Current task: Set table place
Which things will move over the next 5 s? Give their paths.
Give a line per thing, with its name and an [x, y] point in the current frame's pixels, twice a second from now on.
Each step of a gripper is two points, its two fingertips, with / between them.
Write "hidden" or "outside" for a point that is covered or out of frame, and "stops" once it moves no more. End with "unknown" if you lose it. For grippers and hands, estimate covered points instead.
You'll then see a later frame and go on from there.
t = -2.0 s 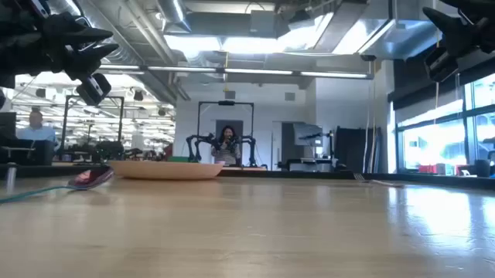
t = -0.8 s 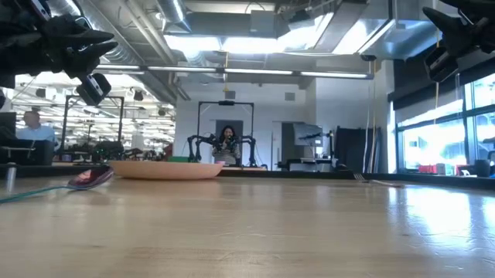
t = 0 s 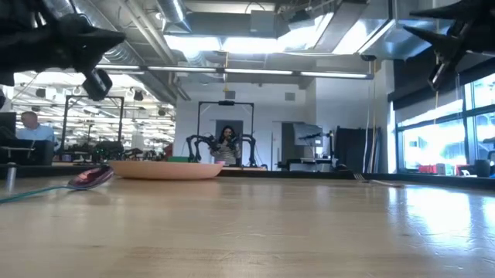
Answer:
peach plate: [166, 170] [166, 170] [166, 170] [166, 170] [166, 170] [166, 170] [166, 170] [215, 132] [244, 145] [247, 170] [243, 176]
robot's left gripper: [126, 41]/[126, 40] [130, 5]/outside outside [206, 12]/outside [206, 119]/[213, 116] [206, 160]/[213, 161] [204, 176]/[209, 178] [222, 129]/[222, 129] [252, 108]/[252, 108] [254, 177]/[254, 178] [274, 158]/[282, 157]
robot's right gripper: [409, 13]/[404, 24] outside outside outside outside outside/[310, 0] outside/[310, 0] outside/[310, 0] outside outside outside/[319, 0]

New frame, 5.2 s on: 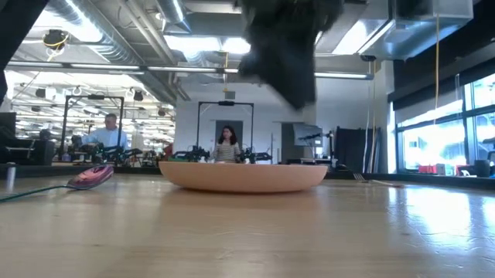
teal bowl: hidden hidden hidden hidden [425, 43] [300, 48] [254, 125] [245, 144] [244, 144] [242, 142] [239, 140]
robot's left gripper: [300, 111]/[310, 105] [341, 37]/[352, 24] [344, 32]/[353, 21] [341, 38]/[350, 29] [282, 15]/[285, 12] [206, 11]/[211, 8] [196, 19]/[200, 19] [191, 26]/[196, 26] stops
robot's right gripper: [416, 1]/[413, 26] outside outside outside [461, 37]/[461, 38] [318, 58]/[318, 59] [278, 140]/[278, 140] [278, 153]/[279, 154] [265, 137]/[267, 138] [274, 132]/[276, 133] [266, 130]/[268, 131]

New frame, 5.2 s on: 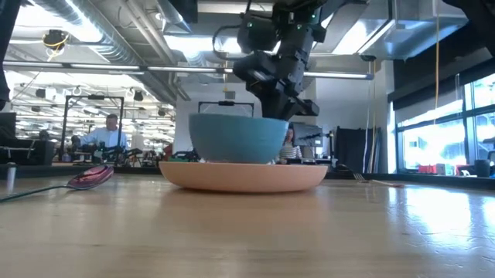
teal bowl: [238, 139] [247, 145] [255, 147] stops
robot's left gripper: [191, 26]/[197, 26] [191, 26]/[197, 26] [191, 26]/[197, 26] [191, 26]/[197, 26] [191, 26]/[197, 26] [191, 26]/[197, 26] [191, 26]/[197, 26] [195, 25]/[201, 25] [222, 13]/[228, 6] [222, 2]/outside outside
robot's right gripper: [264, 136]/[267, 137] [273, 147]/[275, 148] [279, 149]/[281, 150] [278, 149]/[280, 149] [274, 148]/[276, 149] [260, 143]/[272, 149] [252, 77]/[264, 88] [265, 11]/[274, 31] [332, 31]/[340, 42] [325, 20]/[338, 26] [349, 44]/[361, 50]

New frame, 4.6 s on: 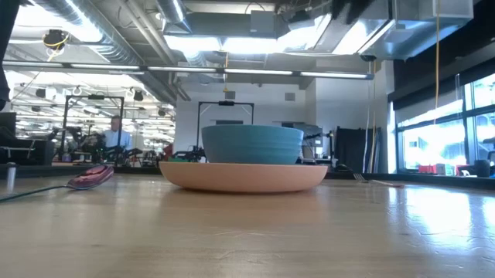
metal fork: [377, 181] [377, 181] [377, 181] [377, 181] [377, 181] [377, 181] [377, 181] [377, 181] [361, 166] [359, 162] [357, 157]
robot's left gripper: [223, 0]/outside outside outside [230, 0]/outside [226, 3]/outside stops
robot's right gripper: [333, 20]/[346, 26] [352, 56]/[365, 60] [387, 124]/[400, 119] [372, 150]/[386, 147] [371, 174]/[386, 173] [367, 181]/[383, 182] [364, 183]/[379, 184] [374, 184]/[375, 185] [359, 169]/[359, 169] [348, 139]/[348, 139] [344, 138]/[344, 138]

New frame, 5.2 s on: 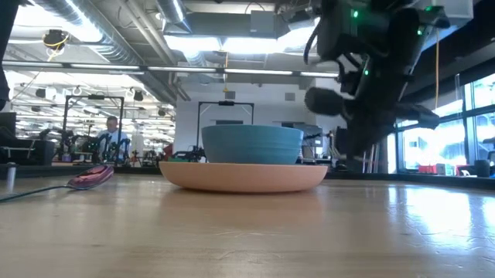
metal fork: [356, 155] [361, 177] [364, 187] stops
robot's left gripper: [223, 6]/outside [222, 6]/outside [222, 6]/outside [222, 6]/outside [222, 6]/outside outside outside [29, 108]/[60, 104] [11, 171]/[40, 168] [29, 177]/[57, 173] [22, 203]/[51, 199]
robot's right gripper: [350, 158]/[350, 158] [358, 188]/[358, 188] [357, 192]/[362, 192] [354, 189]/[368, 188] [367, 145]/[379, 142] [324, 39]/[332, 42] outside stops

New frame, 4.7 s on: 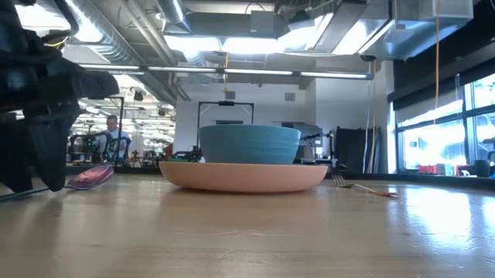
iridescent spoon: [59, 186] [56, 186] [67, 179] hidden [192, 9] [193, 45] [192, 97] [200, 114] [209, 116] [211, 123] [212, 129]
robot's left gripper: [27, 195]/[56, 191] [27, 202]/[41, 201] [40, 177]/[41, 177] [35, 64]/[35, 64] outside [187, 44]/[187, 44] [186, 96]/[186, 96] [193, 117]/[193, 117] [215, 124]/[215, 124] [218, 131]/[218, 131] [218, 138]/[218, 138]

